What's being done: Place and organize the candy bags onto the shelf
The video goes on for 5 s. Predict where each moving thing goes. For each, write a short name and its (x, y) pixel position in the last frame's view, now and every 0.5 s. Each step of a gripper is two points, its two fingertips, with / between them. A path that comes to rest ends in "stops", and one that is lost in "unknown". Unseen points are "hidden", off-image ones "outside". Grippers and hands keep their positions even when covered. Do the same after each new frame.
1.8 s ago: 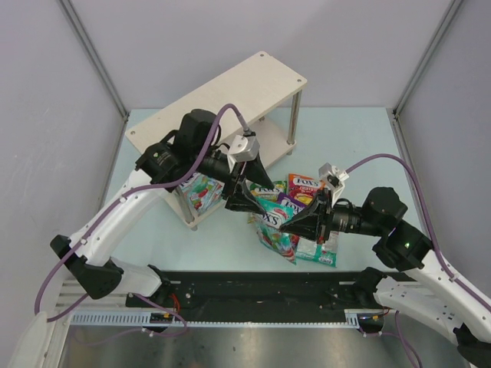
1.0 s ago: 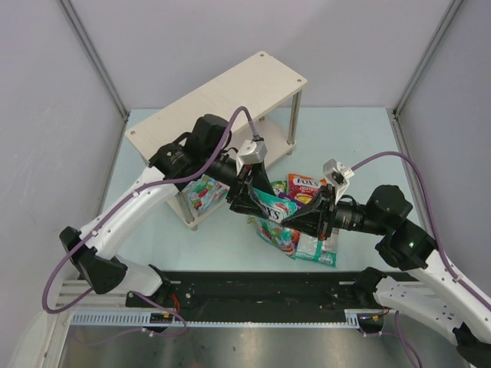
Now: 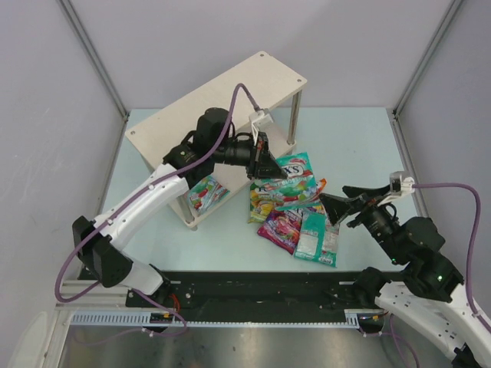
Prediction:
teal Fox's candy bag: (290, 181) (299, 158) (301, 142) (299, 138) (299, 136) (305, 135) (310, 142) (277, 154) (248, 157) (235, 157) (226, 161)
robot's left gripper: (287, 176)/(287, 176) (297, 149)/(297, 149) (288, 141)/(288, 141) (288, 137)/(288, 137) (288, 136)/(288, 136) (282, 137)/(290, 131) (243, 98)/(262, 96) (205, 99)/(233, 106) (187, 113)/(217, 122) (184, 120)/(215, 129) (179, 122)/(210, 131)
robot's right gripper: (320, 193)/(342, 186) (301, 189)/(322, 180) (299, 172)/(317, 163) (299, 160)/(313, 153) (299, 156)/(306, 151) (310, 154)/(311, 153) (317, 160)/(318, 161) (288, 179)/(290, 180) (252, 166)/(254, 167) (237, 164)/(239, 165) (232, 172)/(234, 173)

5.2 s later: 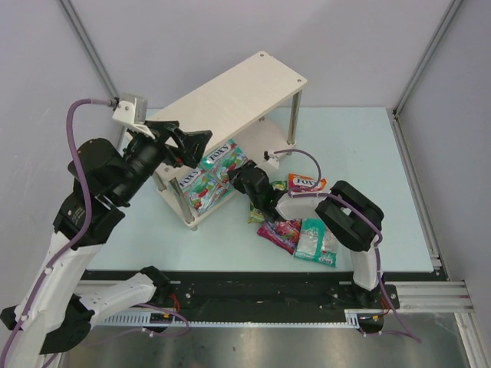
teal Fox's candy bag: (318, 238) (318, 238) (318, 238) (318, 238) (317, 238) (317, 238) (317, 238) (317, 238) (316, 236) (312, 230) (297, 213)
robot's left gripper: (179, 122)/(209, 131) (179, 122)/(209, 130) (182, 122)/(212, 130) (207, 127)/(234, 137) (210, 127)/(236, 137) (212, 129)/(238, 138) (215, 131)/(240, 141) (216, 132)/(241, 142) (216, 132)/(241, 142) (217, 133)/(242, 143) (231, 138)/(253, 152)
robot's right gripper: (230, 171)/(234, 174) (229, 167)/(242, 175) (266, 171)/(281, 180) (315, 216)/(333, 234) (316, 234)/(331, 248) (323, 225)/(323, 225) (318, 225)/(330, 234) (310, 229)/(322, 237) (311, 230)/(322, 237) (313, 225)/(313, 225) (297, 203)/(297, 203)

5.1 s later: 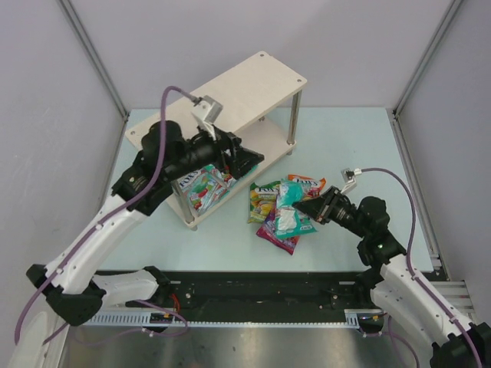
teal Fox's candy bag: (294, 209) (308, 189) (311, 179) (311, 176) (306, 178) (297, 177) (292, 175) (291, 178) (292, 183) (295, 186) (295, 187)
robot's left gripper: (242, 141)/(263, 157) (261, 171)/(281, 189) (278, 179)/(298, 200) (280, 181)/(302, 200) (296, 189)/(296, 190) (284, 190)/(284, 190) (267, 186)/(267, 186) (263, 182)/(263, 182) (271, 195)/(271, 195) (275, 196)/(275, 196) (278, 194)/(278, 194)
robot's right gripper: (293, 203)/(293, 203) (315, 180)/(315, 180) (315, 174)/(315, 174) (313, 172)/(313, 172) (313, 172)/(314, 174) (334, 160)/(340, 170) (329, 164)/(339, 178) (318, 163)/(326, 178) (317, 155)/(322, 171) (311, 169)/(316, 182) (299, 178)/(305, 189)

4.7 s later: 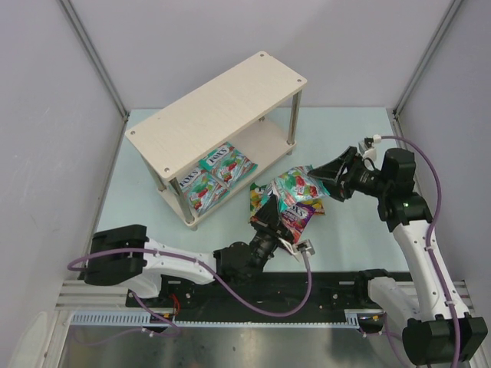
teal Fox's candy bag: (295, 188) (294, 186) (302, 178) (289, 169) (275, 160) (265, 144) (259, 137) (256, 142) stops
robot's left gripper: (277, 197)/(277, 197) (278, 193)/(278, 193) (263, 183)/(278, 198) (218, 141)/(258, 158) (194, 132)/(233, 149) (178, 134)/(215, 150) (177, 139)/(213, 155) (178, 142)/(214, 157) (176, 138)/(211, 151) (185, 134)/(216, 147) (188, 134)/(219, 148)
robot's right gripper: (308, 173)/(313, 184) (298, 180)/(303, 189) (314, 176)/(314, 177) (327, 169)/(328, 171) (284, 162)/(285, 163) (264, 137)/(265, 138) (264, 137)/(265, 138) (263, 143)/(266, 146) (258, 139)/(268, 149) (264, 148)/(275, 158) (272, 149)/(274, 150)

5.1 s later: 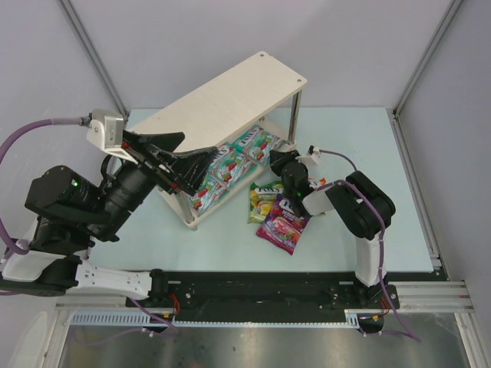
purple Fox's berries candy bag: (285, 223) (285, 223) (285, 223) (285, 223) (285, 223) (285, 223) (285, 223) (285, 223) (285, 224) (289, 221) (299, 207)
robot's left gripper: (187, 134)/(219, 147) (182, 133)/(212, 146) (185, 131)/(213, 144) (213, 117)/(240, 119) (236, 119)/(270, 123) (238, 117)/(273, 120) (240, 143)/(274, 150) (230, 153)/(262, 159) (223, 156)/(253, 162) (223, 152)/(253, 163) (272, 140)/(293, 168)
robot's right gripper: (272, 150)/(273, 151) (263, 148)/(267, 152) (274, 147)/(284, 156) (302, 156)/(312, 164) (318, 176)/(330, 184) (319, 184)/(332, 192) (321, 200)/(333, 209) (302, 230)/(317, 239) (291, 219)/(300, 225) (301, 214)/(301, 214) (302, 205)/(302, 205)

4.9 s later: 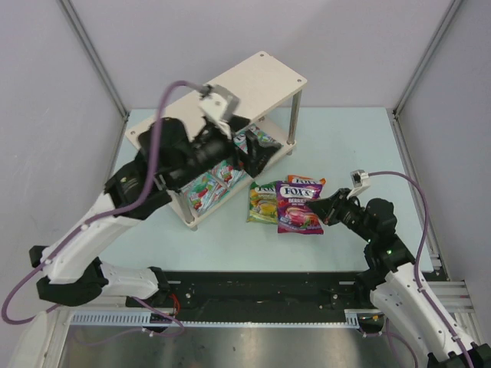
purple Fox's berries candy bag: (299, 208) (297, 203) (295, 201) (295, 195) (306, 172) (315, 157) (314, 163) (300, 145) (247, 128) (200, 115) (175, 116)
robot's left gripper: (251, 122)/(280, 145) (284, 165)/(296, 195) (293, 181)/(295, 190) (296, 187)/(296, 187) (305, 151)/(305, 151) (308, 144)/(308, 144) (307, 149)/(307, 149) (266, 107)/(290, 120) (180, 88)/(217, 99) (139, 99)/(179, 106) (130, 104)/(172, 109)
robot's right gripper: (306, 202)/(306, 202) (303, 197)/(303, 197) (305, 194)/(305, 194) (308, 194)/(318, 184) (313, 191)/(326, 185) (315, 177)/(320, 167) (320, 171)/(320, 169) (317, 158)/(317, 158) (255, 128)/(257, 128) (200, 114)/(203, 114) (184, 119)/(187, 120)

